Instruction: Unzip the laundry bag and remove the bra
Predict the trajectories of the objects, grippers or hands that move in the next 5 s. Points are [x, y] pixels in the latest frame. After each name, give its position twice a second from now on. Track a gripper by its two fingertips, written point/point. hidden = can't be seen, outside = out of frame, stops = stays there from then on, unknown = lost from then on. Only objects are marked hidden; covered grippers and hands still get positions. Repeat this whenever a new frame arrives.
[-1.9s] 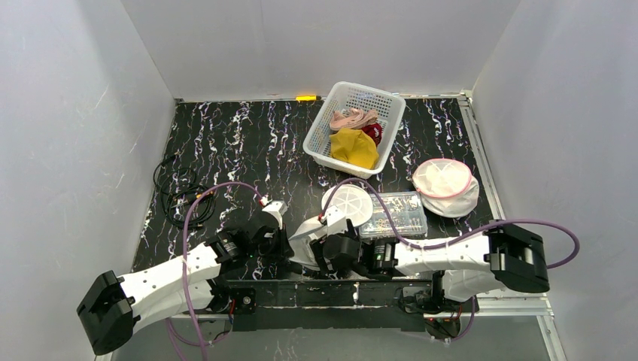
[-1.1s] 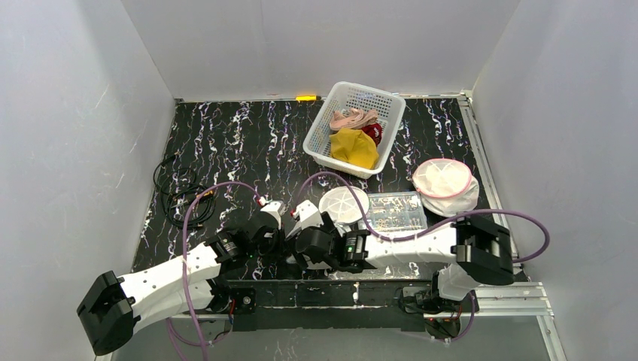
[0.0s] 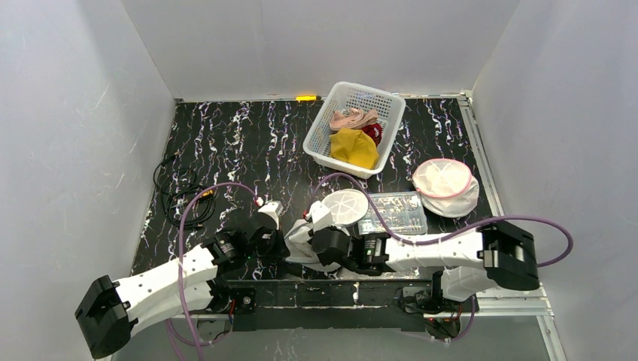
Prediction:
white mesh laundry bag with grey trim: [325, 230] [324, 245] [323, 245] [320, 243] [318, 238] [316, 233] stops
white bra: [304, 244] [302, 245] [302, 242] [310, 216] [331, 176] [371, 142] [392, 120] [380, 108] [368, 121] [364, 132] [359, 143]
robot's left gripper: [288, 252]/[289, 252] [288, 250]/[289, 250] [287, 250]/[288, 250] [285, 248]/[286, 248] [283, 245]/[284, 245] [284, 234]/[286, 234] [274, 233]/[292, 233] stops
robot's right gripper: [315, 246]/[315, 246] [307, 250]/[307, 250] [304, 245]/[304, 245] [313, 219]/[313, 219] [339, 187]/[339, 187] [378, 145]/[378, 145] [376, 123]/[376, 123] [366, 108]/[366, 108] [359, 122]/[359, 122] [356, 135]/[356, 135] [343, 140]/[358, 136]

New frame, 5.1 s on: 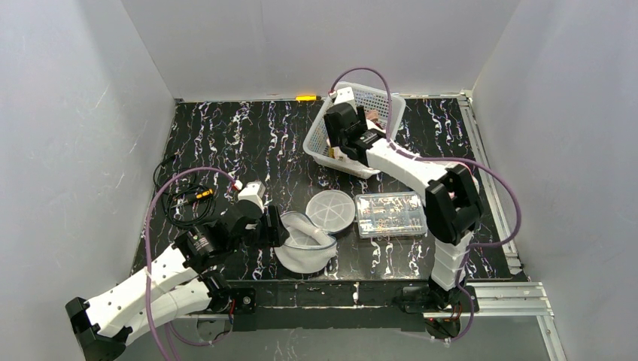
white mesh laundry bag with grey trim: [315, 232] [315, 232] [315, 232] [315, 232] [313, 232] [311, 232] [308, 233] [305, 233] [301, 231] [298, 230] [295, 229]
robot's left gripper: [270, 234]/[288, 233] [269, 234]/[287, 233] [267, 233]/[285, 232] [259, 232]/[277, 231] [266, 231]/[283, 229] [272, 247]/[273, 247] [271, 246]/[272, 246] [267, 246]/[269, 246] stops
robot's right gripper: [339, 134]/[358, 130] [352, 130]/[357, 130] [340, 144]/[345, 144] [337, 135]/[350, 137] [330, 173]/[346, 168] [335, 222]/[354, 218] [324, 219]/[346, 224] [323, 219]/[343, 229] [321, 215]/[336, 222] [314, 209]/[331, 219] [317, 204]/[319, 205]

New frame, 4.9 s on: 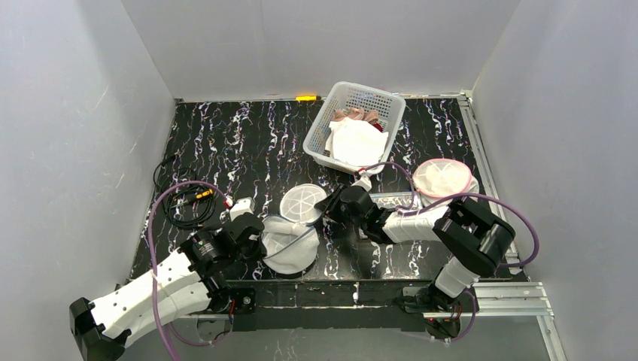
white mesh laundry bag with grey trim: [295, 229] [300, 221] [315, 201] [320, 214] [322, 214] [323, 215] [327, 202] [321, 211] [319, 221] stops
robot's left gripper: [264, 250]/[266, 250] [262, 246]/[263, 246] [276, 200]/[277, 200] [284, 207]/[292, 207] [283, 217]/[299, 214] [293, 223]/[295, 223] [295, 204]/[296, 203] [287, 213]/[288, 213] [281, 214]/[291, 213] [275, 214]/[291, 212] [294, 212]/[309, 208]
robot's right gripper: [316, 205]/[320, 207] [323, 184]/[323, 184] [347, 169]/[347, 169] [349, 198]/[349, 198] [350, 197]/[350, 197] [348, 201]/[348, 201] [348, 194]/[348, 194] [331, 215]/[331, 215] [326, 229]/[326, 229] stops

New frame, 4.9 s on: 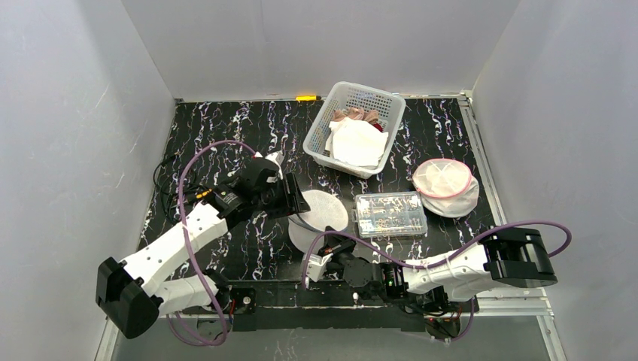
white mesh laundry bag with grey trim: [318, 221] [318, 221] [310, 221] [302, 221] [295, 219] [293, 211] [295, 204] [294, 203] [293, 203] [298, 201] [312, 202]
robot's left gripper: [294, 212]/[309, 208] [299, 204]/[302, 203] [299, 205]/[300, 204] [291, 204]/[292, 203] [282, 199]/[283, 198] [282, 189]/[283, 189] [281, 183]/[282, 183] [282, 185]/[283, 185] [282, 185]/[283, 184] [282, 188]/[282, 187] [282, 196]/[283, 196]
robot's right gripper: [325, 228]/[325, 228] [324, 228]/[324, 228] [321, 238]/[331, 214] [312, 221]/[337, 197] [322, 208]/[340, 208] [318, 206]/[330, 214] [315, 205]/[323, 217] [313, 207]/[319, 216] [310, 201]/[313, 208] [313, 201]/[313, 201] [329, 202]/[329, 202]

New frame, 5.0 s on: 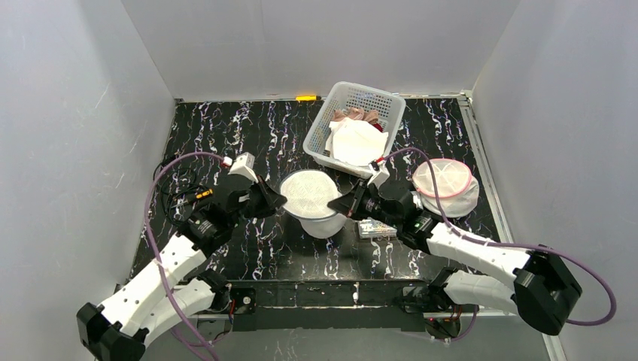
white mesh laundry bag with grey trim: [313, 202] [328, 211] [331, 219] [331, 222] [328, 219] [327, 221] [326, 222] [323, 221] stops
robot's left gripper: [283, 197]/[284, 197] [288, 193]/[300, 192] [292, 190]/[306, 190] [303, 198]/[305, 198] [300, 210]/[301, 210] [304, 216]/[305, 216] [300, 221]/[301, 221] [277, 223]/[292, 220] [294, 221]/[310, 223] stops
robot's right gripper: [330, 203]/[330, 203] [348, 216]/[348, 216] [355, 222]/[355, 222] [353, 224]/[353, 224] [346, 215]/[346, 215] [351, 215]/[351, 215] [348, 221]/[348, 221] [345, 219]/[345, 219] [344, 220]/[344, 220] [340, 218]/[351, 220] [340, 206]/[359, 204]

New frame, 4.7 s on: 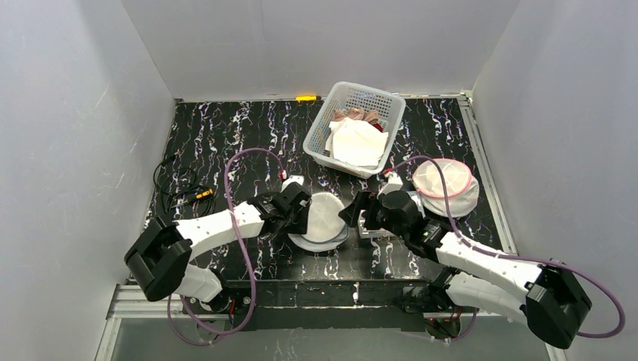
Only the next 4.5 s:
white mesh laundry bag with grey trim: [319, 221] [321, 221] [321, 222] [319, 223] [317, 222] [316, 222] [318, 222] [321, 222] [306, 201] [275, 165]
robot's left gripper: [289, 226]/[303, 227] [301, 212]/[314, 213] [307, 224]/[312, 224] [303, 226]/[308, 226] [285, 220]/[306, 218] [285, 222]/[308, 218] [286, 226]/[306, 222] [299, 225]/[302, 224] [284, 209]/[286, 208] [251, 174]/[253, 173]
robot's right gripper: [340, 213]/[361, 213] [339, 210]/[347, 209] [332, 224]/[339, 223] [329, 226]/[339, 224] [331, 218]/[349, 212] [338, 223]/[356, 218] [339, 225]/[356, 219] [339, 226]/[356, 221] [343, 222]/[360, 216] [348, 222]/[366, 215]

